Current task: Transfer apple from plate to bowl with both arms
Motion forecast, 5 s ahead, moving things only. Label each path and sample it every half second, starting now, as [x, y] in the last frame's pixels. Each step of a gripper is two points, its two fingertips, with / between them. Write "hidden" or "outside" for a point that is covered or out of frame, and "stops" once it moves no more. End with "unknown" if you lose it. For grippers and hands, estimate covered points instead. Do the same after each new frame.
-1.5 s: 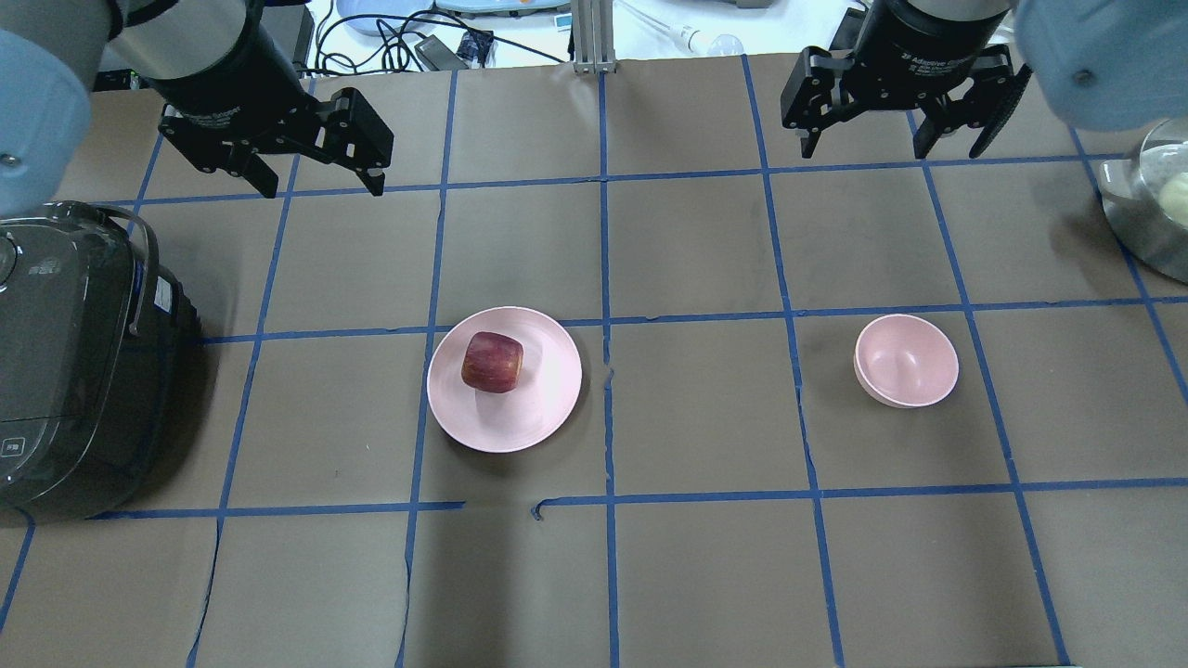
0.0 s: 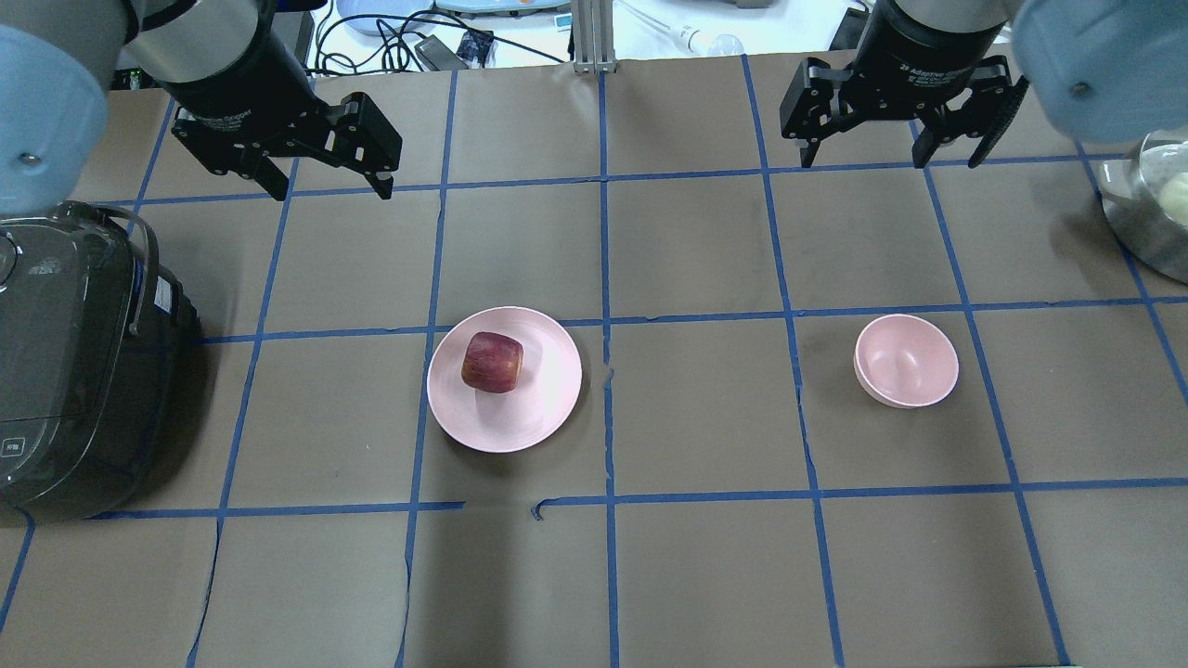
small pink bowl: [906, 360] [906, 360] [906, 360] [906, 360] [906, 360] [906, 360] [906, 360] [906, 360] [906, 360] [906, 360] [881, 344]
robot's left gripper: [290, 194]/[386, 192] [307, 198]/[399, 196] [312, 198]/[403, 196] [319, 202]/[409, 198] [369, 213]/[453, 203] [427, 272]/[503, 262] [462, 334]/[531, 327] [471, 339]/[538, 334] [463, 348]/[530, 347] [460, 363]/[526, 363] [465, 365]/[522, 365]
robot's right gripper: [810, 156]/[912, 158] [810, 154]/[913, 157] [812, 152]/[914, 154] [812, 153]/[914, 155] [811, 153]/[914, 155] [811, 154]/[914, 156] [812, 189]/[909, 181] [862, 258]/[946, 252] [914, 315]/[988, 314] [904, 354]/[954, 354] [925, 354]/[931, 353]

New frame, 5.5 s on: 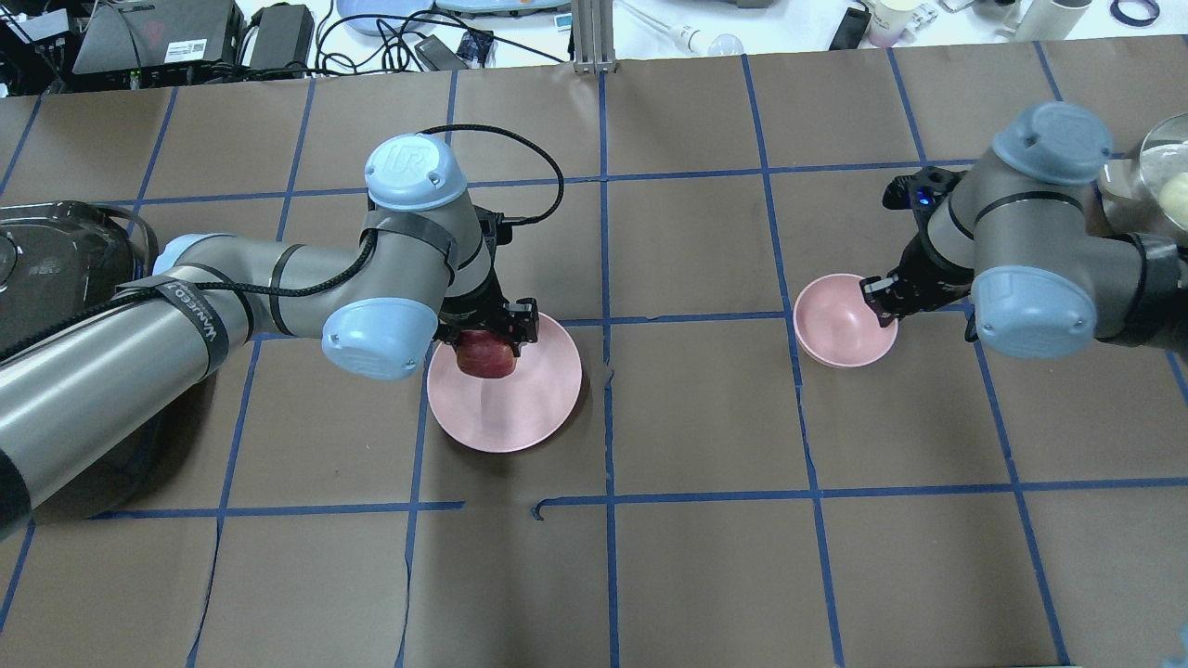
red apple: [486, 349] [475, 323] [457, 321] [455, 317] [554, 309] [622, 313] [716, 296] [728, 318] [735, 345] stops
small pink bowl: [845, 321] [747, 312] [722, 324] [720, 339] [720, 340] [720, 340] [720, 340] [724, 340] stops
robot's left gripper: [466, 352]/[517, 352] [452, 324]/[508, 323] [420, 322]/[478, 320] [444, 320]/[501, 314] [534, 314]/[589, 301] [639, 318]/[693, 299] [692, 304]/[743, 279] [694, 322]/[743, 300] [686, 331]/[743, 306] [639, 300]/[708, 275] [465, 262]/[544, 259]
robot's right gripper: [886, 320]/[889, 319] [778, 315]/[781, 315] [754, 341]/[767, 341] [768, 286]/[834, 287] [832, 199]/[923, 196] [857, 146]/[960, 141] stops

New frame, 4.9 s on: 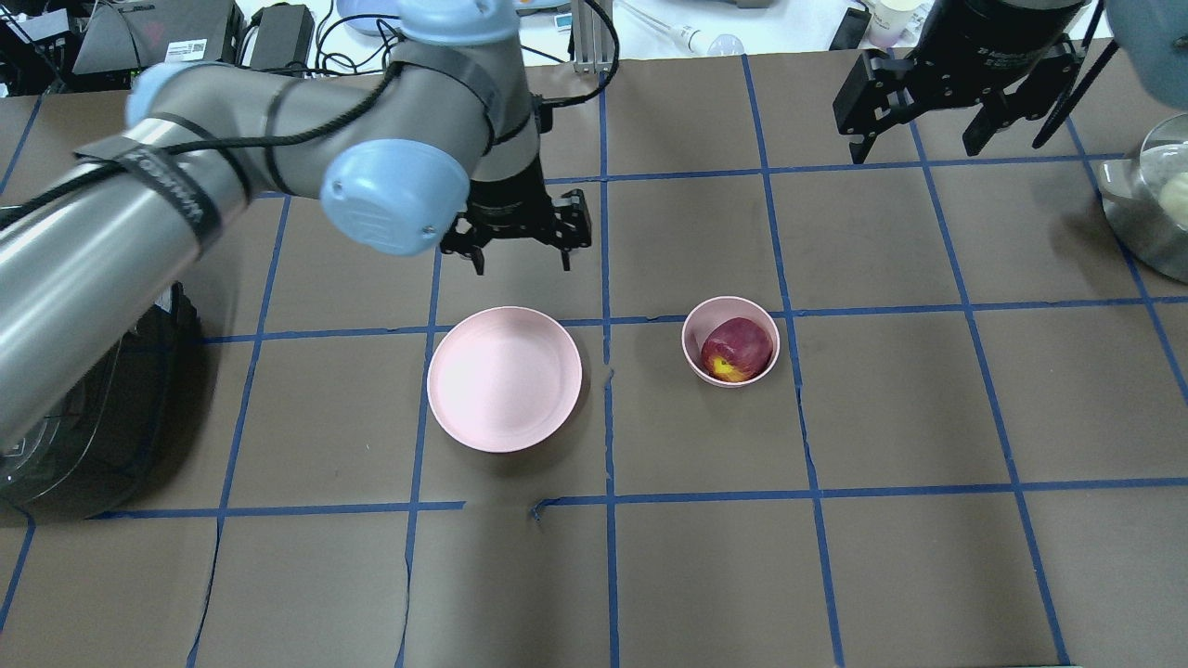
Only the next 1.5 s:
robot's left gripper: [487, 269]/[565, 265] [339, 216]/[426, 218] [302, 201]/[393, 204] [293, 196]/[386, 199]

